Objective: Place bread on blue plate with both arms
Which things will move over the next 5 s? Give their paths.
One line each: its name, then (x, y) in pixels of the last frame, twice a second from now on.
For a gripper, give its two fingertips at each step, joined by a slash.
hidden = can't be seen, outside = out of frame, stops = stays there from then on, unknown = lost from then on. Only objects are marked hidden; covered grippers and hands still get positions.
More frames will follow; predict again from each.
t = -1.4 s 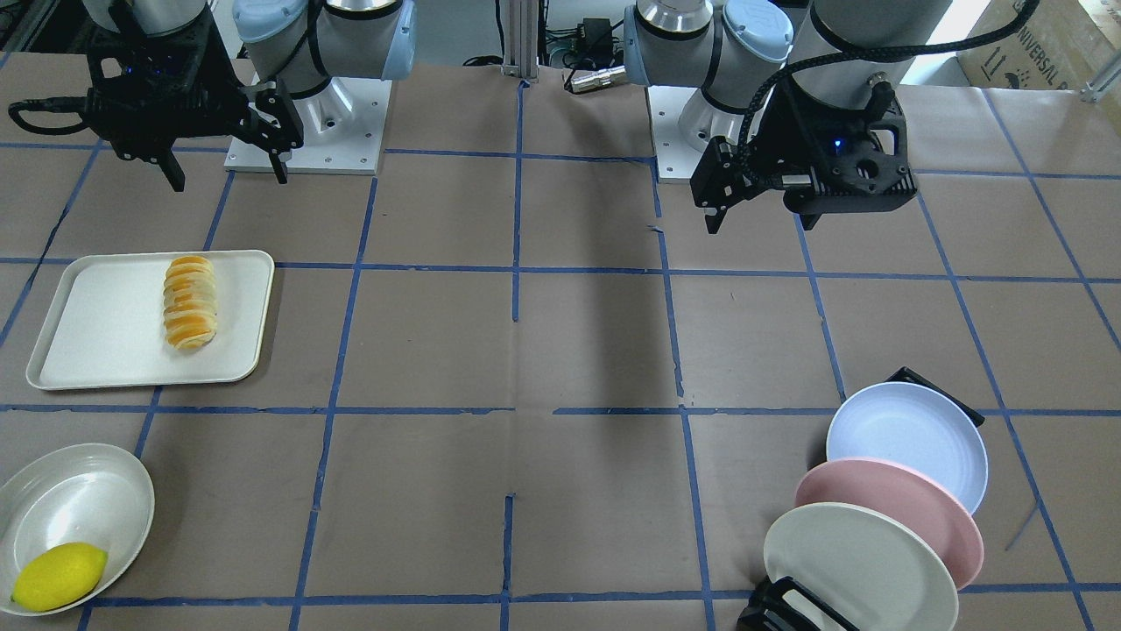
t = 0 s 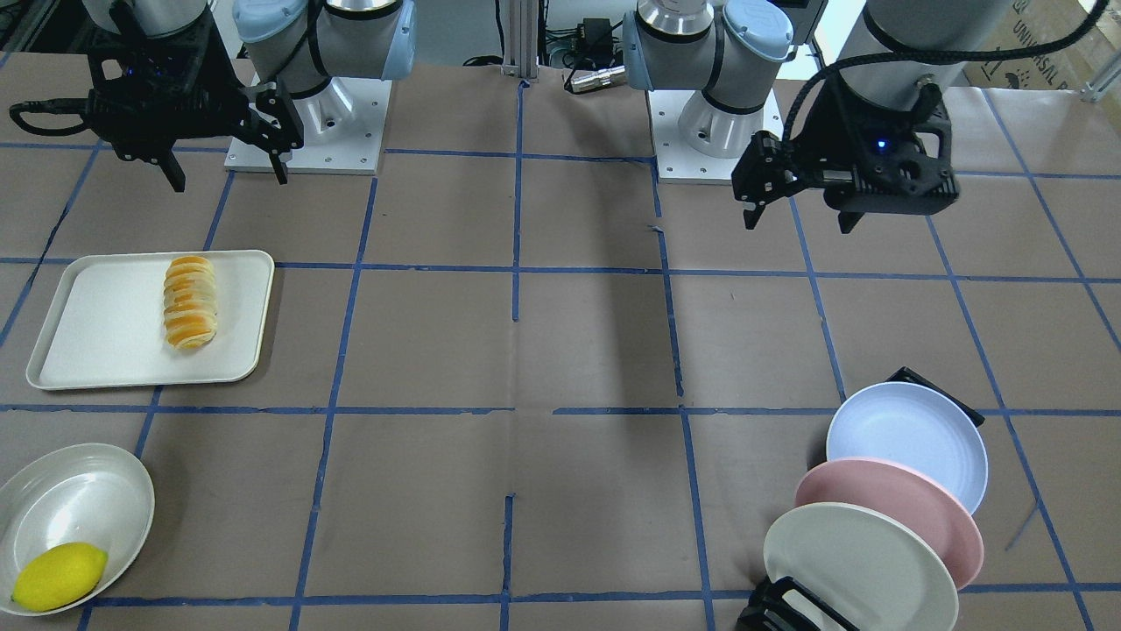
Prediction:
striped bread roll: (189, 300) (189, 300) (189, 300) (189, 300) (189, 300) (189, 300) (189, 300) (189, 300) (160, 248) (130, 195) (182, 167)
light blue plate: (907, 447) (907, 447) (907, 447) (907, 447) (907, 447) (907, 447) (907, 447) (907, 447) (903, 425) (898, 402) (827, 375)
robot's left gripper: (904, 254)/(820, 245) (989, 328)/(914, 308) (1037, 409)/(969, 384) (1034, 463)/(972, 437) (1024, 480)/(964, 456) (1011, 486)/(953, 462) (993, 487)/(940, 465) (971, 478)/(948, 470) (979, 469)/(974, 467) (969, 433)/(964, 432) (918, 382)/(914, 381)
robot's right gripper: (281, 180)/(188, 186) (272, 208)/(184, 212) (193, 261)/(124, 272) (196, 294)/(136, 307) (203, 306)/(146, 320) (217, 302)/(162, 316) (214, 306)/(165, 318) (196, 313)/(186, 315) (162, 272)/(151, 275) (114, 202)/(105, 203) (209, 164)/(199, 164)

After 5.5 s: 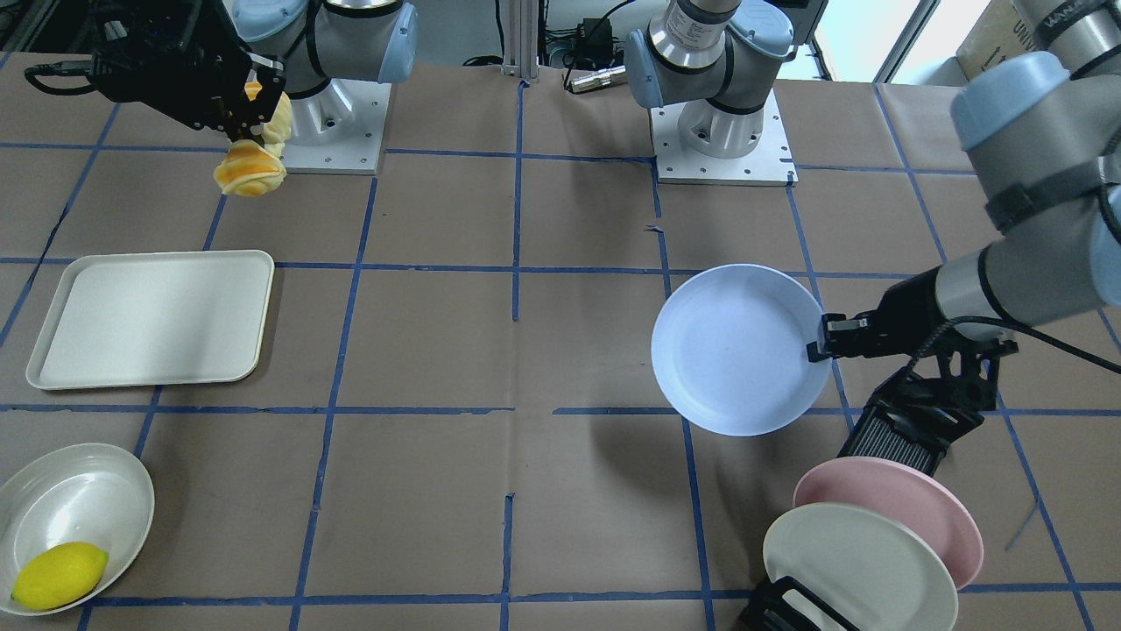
striped bread roll: (256, 147) (259, 149) (261, 152) (263, 157) (265, 166) (267, 176) (349, 257) (448, 352) (487, 388) (498, 401) (495, 406)
light blue plate: (739, 349) (617, 368) (528, 384) (506, 395) (503, 402) stops
robot's left gripper: (797, 354)/(793, 354) (682, 378)/(678, 377) (598, 392)/(593, 391) (575, 403)/(571, 402) (569, 409)/(556, 405) (625, 409)/(573, 399) (725, 345)/(649, 340) (815, 240)/(729, 241) (836, 233)/(753, 237) (842, 239)/(759, 243) (841, 241)/(759, 246)
robot's right gripper: (263, 151)/(254, 152) (265, 154)/(256, 155) (265, 158)/(256, 159) (265, 162)/(256, 163) (268, 167)/(259, 168) (281, 193)/(272, 194) (374, 265)/(366, 266) (454, 352)/(447, 353) (497, 387)/(491, 388) (503, 397)/(497, 399) (512, 398)/(488, 404)

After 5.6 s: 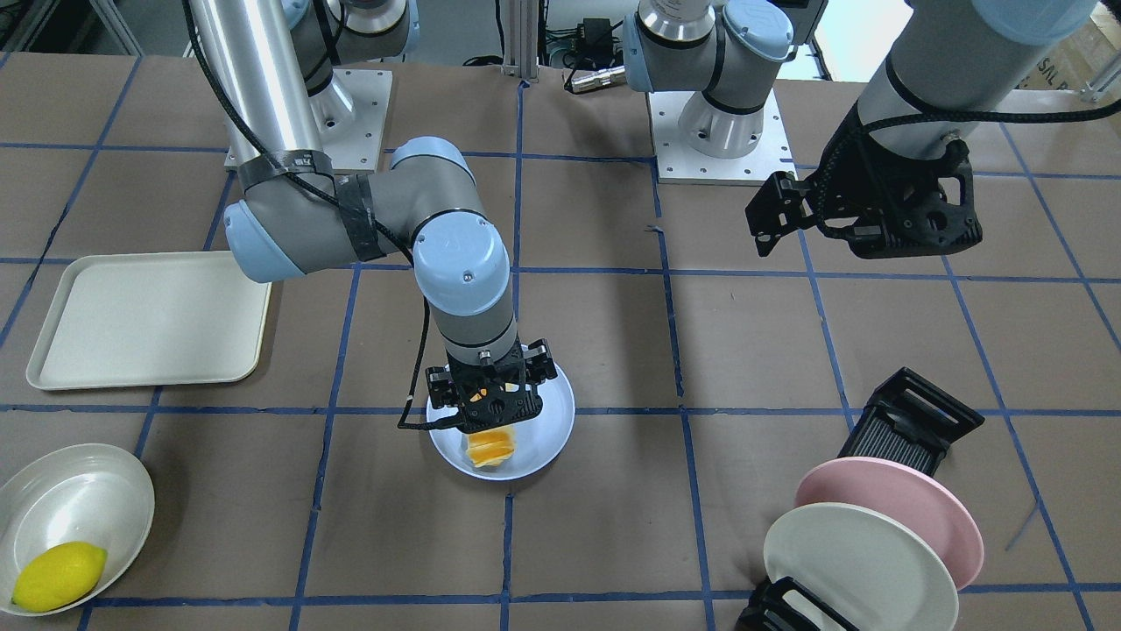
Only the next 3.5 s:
robot's left gripper: (844, 244)/(762, 249) (839, 244)/(758, 248) (837, 243)/(755, 246) (820, 236)/(739, 237) (805, 229)/(724, 229) stops
robot's right gripper: (531, 387)/(465, 404) (472, 394)/(394, 407) (330, 307)/(239, 312) (306, 171)/(215, 175) (311, 142)/(221, 147) stops

